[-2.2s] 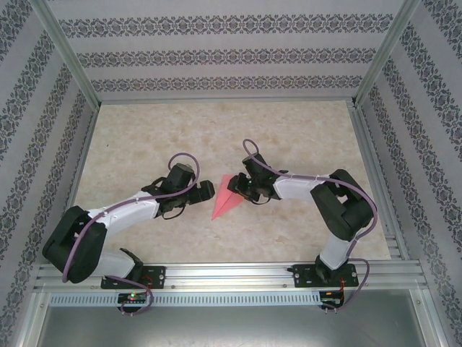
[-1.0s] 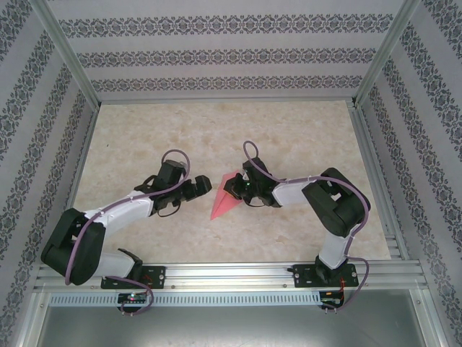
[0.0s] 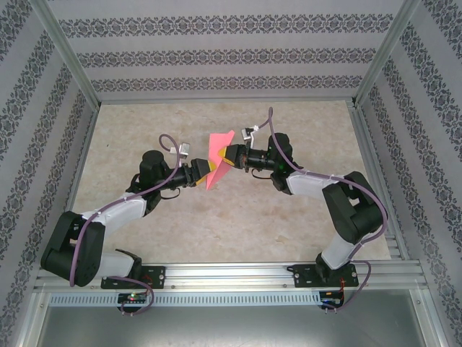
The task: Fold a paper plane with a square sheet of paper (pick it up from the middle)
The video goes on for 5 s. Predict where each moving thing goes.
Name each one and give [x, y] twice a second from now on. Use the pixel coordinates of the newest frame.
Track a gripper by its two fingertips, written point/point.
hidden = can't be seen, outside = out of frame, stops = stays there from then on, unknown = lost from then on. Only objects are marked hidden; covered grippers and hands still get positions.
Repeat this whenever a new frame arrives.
pink folded paper: [219, 156] [214, 159] [209, 162] [204, 165] [215, 179] [215, 179] [215, 179] [216, 179] [221, 184] [232, 192] [232, 192]
robot's left gripper: [211, 173]/[215, 167] [213, 167]/[214, 166] [204, 162]/[204, 162] [198, 169]/[199, 170] [216, 176]/[234, 179] [172, 173]/[195, 165] [160, 183]/[183, 173] [160, 183]/[183, 172] [161, 183]/[184, 172] [168, 183]/[190, 172] [189, 188]/[208, 178]
robot's right gripper: [218, 154]/[218, 155] [218, 158]/[219, 160] [250, 146]/[266, 153] [274, 158]/[295, 168] [276, 164]/[295, 176] [230, 175]/[246, 182] [200, 178]/[215, 183] [199, 185]/[215, 190] [209, 198]/[224, 198] [223, 194]/[239, 192] [226, 189]/[239, 194]

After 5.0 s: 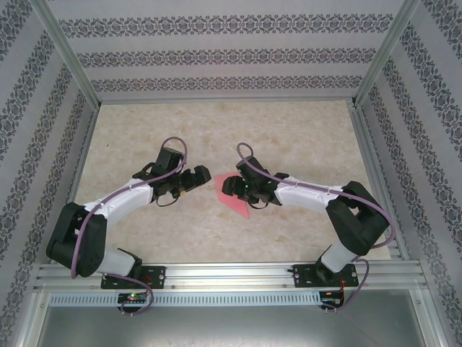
pink folded paper: [232, 192] [232, 191] [232, 191] [232, 190] [232, 190] [232, 190] [233, 190] [224, 188] [208, 184] [205, 187] [205, 189]
robot's left gripper: [189, 189]/[208, 178] [203, 195]/[218, 187] [215, 201]/[226, 195] [218, 202]/[225, 197] [219, 201]/[225, 197] [224, 198]/[228, 194] [225, 194]/[228, 192] [222, 190]/[222, 190] [203, 188]/[203, 188] [199, 191]/[200, 191] [201, 192]/[201, 192]
robot's right gripper: [226, 189]/[239, 195] [231, 194]/[243, 200] [233, 192]/[242, 198] [236, 194]/[242, 198] [237, 195]/[242, 198] [237, 195]/[241, 198] [237, 195]/[242, 198] [234, 186]/[247, 191] [226, 186]/[244, 181] [221, 189]/[237, 181] [211, 205]/[223, 192]

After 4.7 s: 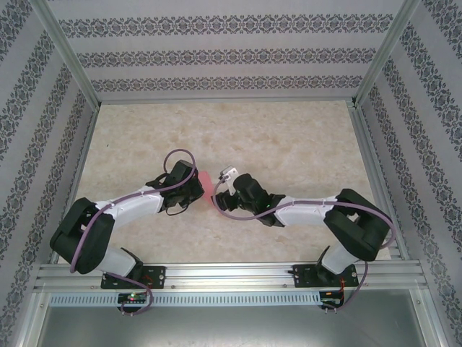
robot's left gripper: [200, 192]/[200, 192] [201, 191]/[202, 191] [202, 191]/[202, 190] [201, 191]/[202, 191] [188, 187]/[195, 181] [176, 183]/[189, 171] [183, 194]/[193, 185] [190, 193]/[195, 188] [192, 192]/[197, 188] [198, 193]/[201, 190] [200, 186]/[202, 184]
robot's right gripper: [214, 195]/[227, 186] [209, 207]/[219, 194] [208, 199]/[214, 191] [206, 197]/[212, 191] [207, 196]/[208, 195] [204, 196]/[205, 195] [203, 199]/[204, 198] [203, 199]/[206, 198] [205, 197]/[206, 196] stops

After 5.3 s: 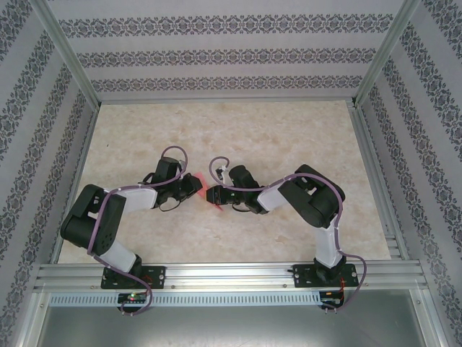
robot's right gripper: [205, 197]/[206, 197] [205, 197]/[206, 197] [205, 199]/[208, 199] [208, 202]/[211, 202] [211, 203]/[215, 203] [210, 201]/[216, 200] [211, 200]/[215, 200] [213, 203]/[215, 202] stops

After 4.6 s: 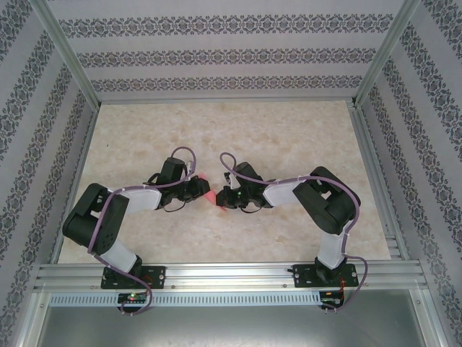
robot's left gripper: [208, 191]/[210, 189] [206, 192]/[208, 191] [206, 192]/[208, 191] [205, 192]/[208, 191] [206, 192]/[208, 191] [206, 192]/[208, 191] [206, 192]/[208, 191] [208, 190]/[210, 189] [210, 197]/[212, 196] [208, 199]/[210, 198] [208, 202]/[210, 201]

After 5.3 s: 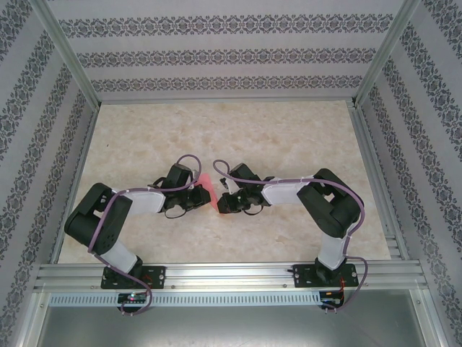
robot's right gripper: [219, 211]/[220, 211] [219, 211]/[220, 211] [219, 211]/[220, 211] [220, 210]/[222, 210] [221, 212]/[222, 212] [221, 213]/[223, 213] [218, 212]/[220, 212] [218, 215]/[219, 215] [225, 219]/[226, 219] [215, 209]/[216, 209] [221, 215]/[221, 215]

